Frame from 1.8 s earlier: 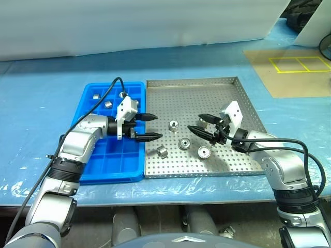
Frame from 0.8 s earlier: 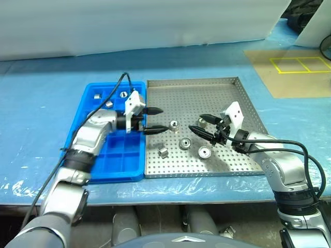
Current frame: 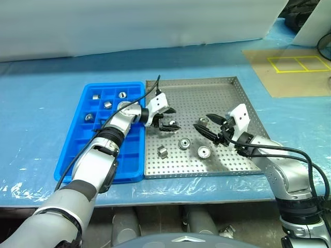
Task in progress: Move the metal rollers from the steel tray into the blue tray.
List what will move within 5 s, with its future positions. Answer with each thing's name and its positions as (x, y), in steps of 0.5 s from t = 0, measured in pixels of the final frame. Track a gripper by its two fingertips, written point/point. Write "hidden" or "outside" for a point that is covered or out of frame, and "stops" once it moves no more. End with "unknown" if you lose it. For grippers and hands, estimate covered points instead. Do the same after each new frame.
blue compartment tray: (105, 131) (102, 133) (102, 133) (96, 132) (89, 131) (89, 129) (92, 128) stops
metal roller: (173, 125) (170, 125) (170, 123) (141, 115) (112, 107) (76, 105) (64, 110) (66, 109) (58, 109) (52, 119) (59, 125)
metal roller: (204, 153) (201, 151) (201, 151) (203, 153) (205, 154) (209, 155) stops
metal roller: (184, 144) (182, 143) (182, 143) (183, 144) (185, 144) (189, 145) stops
left gripper: (176, 111)/(181, 128) (174, 117)/(178, 133) (175, 120)/(178, 129) (147, 110)/(151, 120) (118, 100)/(123, 112) (81, 98)/(89, 108) (67, 104)/(77, 111) (70, 103)/(79, 110) (62, 103)/(72, 109) (55, 113)/(66, 118) (53, 116)/(68, 124)
right gripper: (206, 115)/(193, 125) (209, 117)/(197, 126) (210, 115)/(197, 123) (196, 110)/(184, 120) (182, 104)/(172, 116) (170, 100)/(161, 113) (167, 101)/(158, 114) (170, 103)/(161, 116) (168, 105)/(159, 118) (165, 106)/(156, 119) (164, 106)/(155, 119)

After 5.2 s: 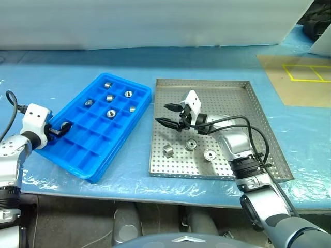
blue compartment tray: (92, 128) (88, 129) (83, 131) (78, 133) (76, 134) (76, 134) (76, 134) (77, 134) (91, 128) (93, 127) (93, 126)
metal roller: (65, 127) (61, 130) (56, 133) (53, 135) (52, 136) (51, 137) (51, 137) hidden hidden hidden hidden
metal roller: hidden hidden (203, 123) (200, 121) (199, 121) (197, 118) (194, 114) (167, 104) (130, 103) (125, 106) (118, 105)
metal roller: (210, 156) (207, 154) (204, 153) (201, 152) (200, 151) (200, 151) (200, 151) (200, 152) hidden hidden hidden
metal roller: hidden hidden (238, 146) (235, 144) (233, 143) hidden hidden (237, 143) (248, 150) stops
metal roller: (191, 145) (188, 144) (184, 143) (182, 143) (181, 142) (180, 142) (180, 142) (181, 143) hidden hidden hidden
left gripper: (53, 115)/(71, 125) (104, 112)/(117, 125) (155, 110)/(162, 126) (164, 113)/(170, 130) (169, 114)/(173, 132) (166, 113)/(171, 131) (163, 114)/(168, 131) (131, 100)/(141, 115) (99, 101)/(114, 117) (86, 105)/(102, 120) (87, 104)/(103, 119)
right gripper: (164, 106)/(155, 119) (182, 108)/(172, 120) (201, 111)/(189, 122) (202, 110)/(189, 119) (200, 106)/(187, 115) (196, 107)/(184, 113) (191, 107)/(182, 112) (163, 97)/(156, 105) (123, 96)/(117, 106) (119, 100)/(113, 110) (112, 99)/(106, 110)

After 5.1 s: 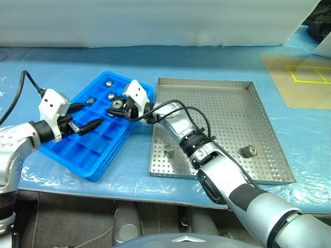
blue compartment tray: (94, 126) (94, 126) (91, 127) (91, 127) (93, 127) (97, 126) (104, 127) (111, 128) (114, 128) (115, 128) (109, 130)
metal roller: (117, 104) (128, 102) (136, 101) (149, 103) (150, 102) (156, 100) (161, 101) (162, 102) (162, 102) (161, 103) (154, 111)
left gripper: (87, 104)/(103, 119) (98, 102)/(113, 117) (100, 97)/(115, 112) (94, 99)/(110, 113) (99, 112)/(113, 127) (107, 120)/(119, 135) (119, 119)/(130, 135) (129, 117)/(139, 134) (135, 116)/(145, 133) (138, 116)/(147, 134) (126, 112)/(136, 131)
right gripper: (111, 99)/(105, 110) (120, 96)/(114, 107) (128, 95)/(123, 105) (144, 97)/(138, 106) (144, 96)/(138, 105) (150, 94)/(144, 103) (156, 95)/(149, 104) (157, 96)/(151, 104) (157, 96)/(151, 104) (156, 97)/(149, 105) (148, 105)/(143, 114)

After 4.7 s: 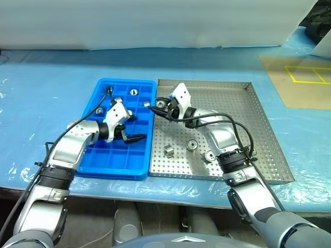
blue compartment tray: (113, 129) (107, 130) (111, 129) (113, 128) (113, 129) (108, 131) (106, 132) (106, 132) (105, 132) (104, 132) (114, 129)
metal roller: (90, 142) (84, 144) (88, 141) (90, 140) (90, 141) hidden hidden hidden (80, 148) (81, 147) (91, 141)
metal roller: (160, 104) (150, 115) (137, 117) (143, 127) (141, 127) (137, 129) (134, 130) (134, 130) (134, 130) (135, 130) (143, 127)
metal roller: (210, 156) (205, 154) hidden hidden (210, 156) (206, 154) (203, 153) (203, 152) (189, 140) (150, 121) (132, 144)
metal roller: (249, 152) (243, 148) (247, 150) (249, 151) (247, 152) hidden hidden hidden hidden hidden (250, 153)
metal roller: (192, 145) (187, 144) (190, 145) (191, 145) (191, 145) (186, 144) (184, 144) (184, 144) (184, 144) (185, 144) (191, 145)
left gripper: (138, 118)/(146, 136) (119, 108)/(129, 128) (103, 107)/(116, 126) (108, 110)/(121, 129) (136, 104)/(145, 123) (149, 113)/(156, 133) (156, 120)/(161, 141) (151, 118)/(156, 138) (138, 109)/(144, 128) (118, 99)/(127, 117) (106, 118)/(119, 137)
right gripper: (155, 99)/(148, 106) (144, 110)/(139, 120) (130, 112)/(126, 122) (136, 110)/(129, 129) (175, 103)/(168, 121) (195, 125)/(187, 143) (208, 142)/(198, 158) (207, 145)/(198, 157) (191, 134)/(184, 145) (151, 115)/(145, 126) (131, 137)/(131, 151)

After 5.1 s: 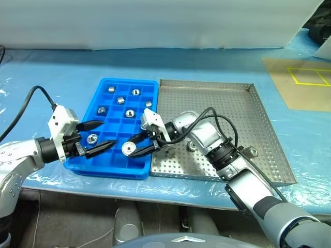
blue compartment tray: (115, 128) (118, 128) (117, 128) (113, 129) (102, 134) (95, 137) (95, 138) (95, 138) (96, 137) (105, 132) (115, 128)
metal roller: (93, 139) (94, 138) (94, 138) hidden hidden hidden hidden hidden hidden (82, 147) (93, 141)
metal roller: (144, 127) (146, 126) (146, 126) (142, 127) (131, 131) (126, 133) (126, 133) hidden hidden (136, 130) hidden
metal roller: (129, 149) (133, 152) (138, 159) (136, 161) (127, 165) (124, 169) (123, 169) (123, 169) (124, 168) (130, 166) (138, 161)
metal roller: (250, 153) (252, 154) (252, 155) hidden hidden (229, 140) (228, 138) (227, 137) (205, 129) (139, 119) (124, 130)
metal roller: (192, 146) (194, 146) (194, 146) (191, 145) (181, 143) (177, 143) (176, 143) (177, 143) (177, 143) (186, 145) hidden
left gripper: (104, 122)/(117, 141) (107, 138)/(119, 159) (117, 139)/(127, 161) (142, 123)/(147, 143) (162, 120)/(163, 141) (171, 124)/(169, 144) (168, 121)/(168, 141) (161, 119)/(163, 139) (142, 115)/(146, 134) (107, 112)/(116, 131) (88, 116)/(101, 135)
right gripper: (127, 141)/(128, 156) (132, 144)/(133, 159) (138, 139)/(141, 159) (173, 120)/(168, 137) (220, 124)/(207, 135) (245, 134)/(228, 142) (239, 134)/(224, 140) (225, 131)/(214, 137) (203, 124)/(194, 130) (131, 114)/(128, 126) (116, 127)/(114, 138)

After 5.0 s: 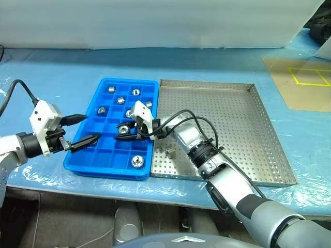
blue compartment tray: (115, 128) (115, 128) (114, 129) (105, 133) (98, 136) (95, 138) (93, 140) (94, 140) (94, 140) (106, 135) (119, 129)
metal roller: (93, 141) (92, 139) (91, 141) (82, 148) (75, 153) (71, 156) (70, 158) (71, 158) hidden hidden (96, 139)
metal roller: hidden hidden (143, 127) (135, 129) (129, 131) hidden hidden hidden (125, 134) (136, 131) (149, 127)
metal roller: (138, 161) (138, 161) (136, 161) (130, 165) (126, 167) (123, 169) (122, 171) (124, 171) (124, 171) (132, 167) (142, 162)
metal roller: (124, 130) (124, 141) (123, 143) (117, 146) (112, 149) hidden hidden hidden (109, 153) (119, 148) (131, 142)
metal roller: hidden hidden (192, 145) (185, 144) (179, 143) (176, 143) (176, 143) (184, 137) (168, 123) (131, 124) (96, 128)
left gripper: (88, 116)/(101, 135) (98, 114)/(110, 133) (120, 113)/(129, 132) (151, 121)/(153, 141) (177, 129)/(175, 148) (185, 133)/(183, 153) (184, 139)/(182, 154) (192, 134)/(191, 146) (176, 119)/(176, 131) (137, 119)/(141, 130) (100, 121)/(109, 131)
right gripper: (116, 127)/(114, 138) (118, 124)/(114, 142) (148, 112)/(143, 130) (188, 120)/(177, 136) (221, 126)/(204, 140) (225, 129)/(207, 141) (226, 130)/(208, 142) (224, 130)/(206, 142) (212, 126)/(196, 139) (173, 112)/(162, 128) (134, 100)/(129, 119)

